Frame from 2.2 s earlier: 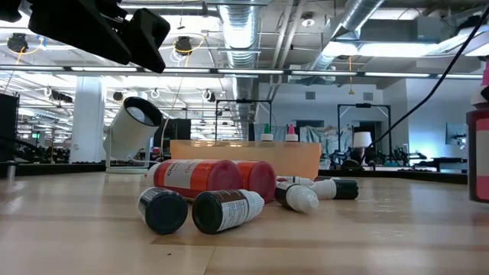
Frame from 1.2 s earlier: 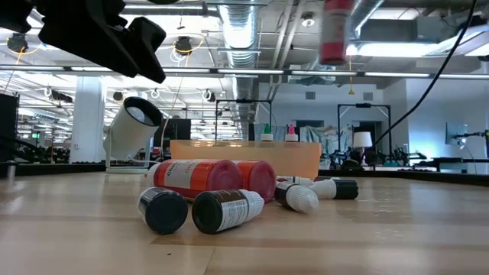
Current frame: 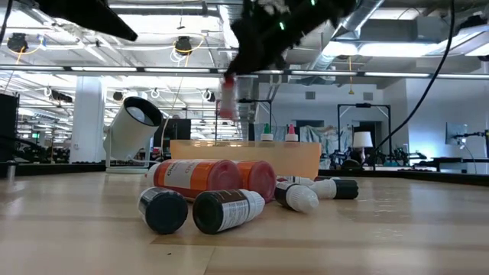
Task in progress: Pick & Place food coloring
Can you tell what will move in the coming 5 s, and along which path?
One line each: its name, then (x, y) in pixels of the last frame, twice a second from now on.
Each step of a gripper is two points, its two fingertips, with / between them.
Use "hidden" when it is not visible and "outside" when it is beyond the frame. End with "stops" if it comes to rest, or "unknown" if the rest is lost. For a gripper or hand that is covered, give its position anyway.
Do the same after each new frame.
pink food coloring bottle: (227, 97) (231, 121) (235, 146) (237, 148) stops
robot's left gripper: (135, 38)/(129, 35) (127, 33)/(125, 32) (126, 34)/(125, 34) (126, 34)/(125, 34) (126, 34)/(125, 34) (126, 34)/(125, 34) (126, 34)/(125, 34) (126, 34)/(125, 34) (125, 37)/(124, 38) (141, 67)/(145, 72) (189, 69)/(187, 65)
robot's right gripper: (226, 77)/(232, 78) (224, 115)/(230, 116) (230, 129)/(237, 129) (233, 132)/(240, 132) (231, 132)/(240, 132) (226, 125)/(234, 125) (210, 105)/(218, 105) (212, 111)/(215, 111) (221, 125)/(221, 125) (233, 49)/(233, 49) (289, 8)/(289, 8)

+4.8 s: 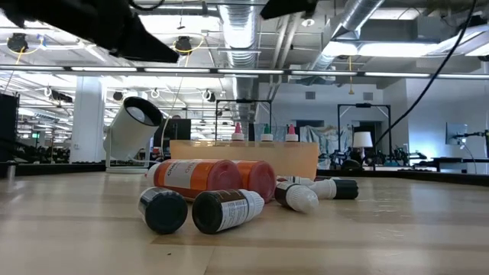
orange food coloring bottle: (194, 178) (194, 178) (194, 178) (194, 178) (194, 178) (194, 178) (194, 178) (195, 178) (196, 178) (194, 173) (177, 150)
robot's left gripper: (179, 60)/(180, 58) (182, 86)/(170, 79) (168, 95)/(138, 86) (180, 128)/(147, 125) (174, 155)/(141, 159) (174, 159)/(143, 165) (170, 183)/(138, 192) (176, 178)/(145, 185) (170, 179)/(152, 183) (163, 182)/(146, 185) (152, 145)/(136, 145)
robot's right gripper: (263, 16)/(263, 17) (333, 23)/(333, 23) (383, 26)/(383, 27) (404, 63)/(404, 63) (396, 66)/(396, 66) (396, 64)/(396, 64) stops

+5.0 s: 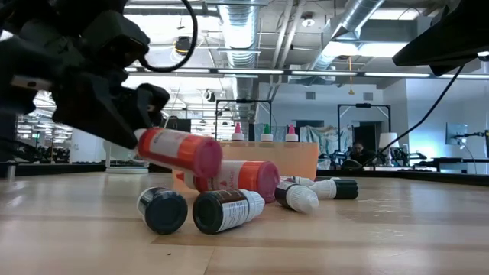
orange food coloring bottle: (177, 150) (133, 145) (104, 129) (79, 126) (71, 129) (66, 133) (51, 141) (45, 146) (50, 147) stops
robot's left gripper: (152, 145)/(136, 145) (114, 130)/(99, 128) (88, 117)/(74, 114) (71, 95)/(57, 91) (56, 120)/(39, 119) (61, 102)/(45, 101) (51, 112)/(34, 111) (53, 112)/(32, 111) (64, 111)/(45, 111) (72, 106)/(54, 106) (87, 67)/(73, 64)
robot's right gripper: (395, 61)/(395, 61) (390, 65)/(390, 65) (385, 68)/(385, 68) stops

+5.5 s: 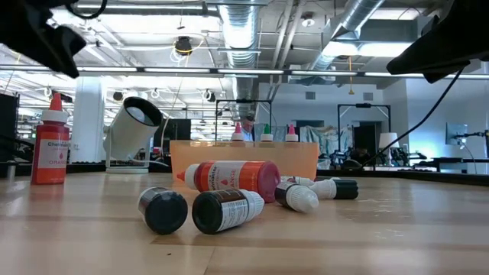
orange food coloring bottle: (51, 146) (51, 146) (51, 146) (51, 146) (51, 146) (51, 146) (52, 146) (64, 139) (98, 114) (151, 78) (187, 92)
robot's left gripper: (77, 76)/(63, 71) (82, 77)/(70, 71) (79, 94)/(67, 91) (72, 101)/(61, 99) (61, 114)/(49, 113) (60, 119)/(48, 119) (60, 119)/(50, 118) (65, 116)/(57, 116) (98, 88)/(92, 86) (148, 55)/(146, 53) (189, 70)/(188, 68)

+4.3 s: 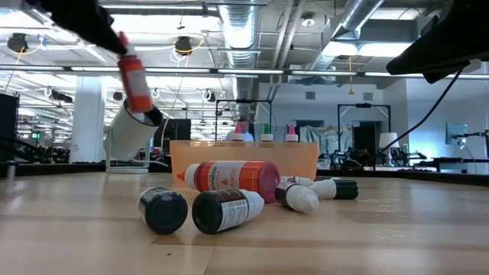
pink food coloring bottle: (238, 152) (238, 152) (238, 152) (238, 152) (238, 152) (238, 152) (238, 152) (241, 152) (245, 152) (250, 152) (254, 152)
orange food coloring bottle: (134, 79) (176, 78) (204, 114) (212, 135) (217, 145) (220, 150) (221, 151) (223, 151) (227, 151) (233, 151) (238, 151)
robot's left gripper: (131, 56)/(128, 53) (172, 59)/(172, 57) (202, 95)/(202, 95) (213, 121)/(213, 122) (217, 130)/(218, 130) (219, 137)/(220, 138) (221, 136)/(222, 137) (225, 134)/(226, 134) (227, 132)/(228, 132) (234, 144)/(235, 144) (235, 142)/(236, 142)
robot's right gripper: (389, 70)/(389, 70) (385, 71)/(385, 71) (383, 75)/(383, 75) (383, 76)/(383, 76) (383, 76)/(383, 76) (383, 76)/(383, 76) (383, 76)/(383, 76) (383, 76)/(383, 76) (382, 76)/(382, 76) (383, 77)/(383, 77) (384, 82)/(384, 82)

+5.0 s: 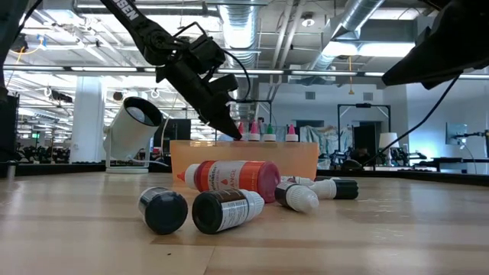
robot's left gripper: (235, 142)/(236, 142) (237, 140)/(238, 140) (238, 140)/(239, 140) (239, 138)/(241, 138) (236, 140)/(238, 140) (236, 141)/(237, 141) (229, 146)/(229, 148) (230, 147)/(228, 149) (231, 145)/(230, 147) stops

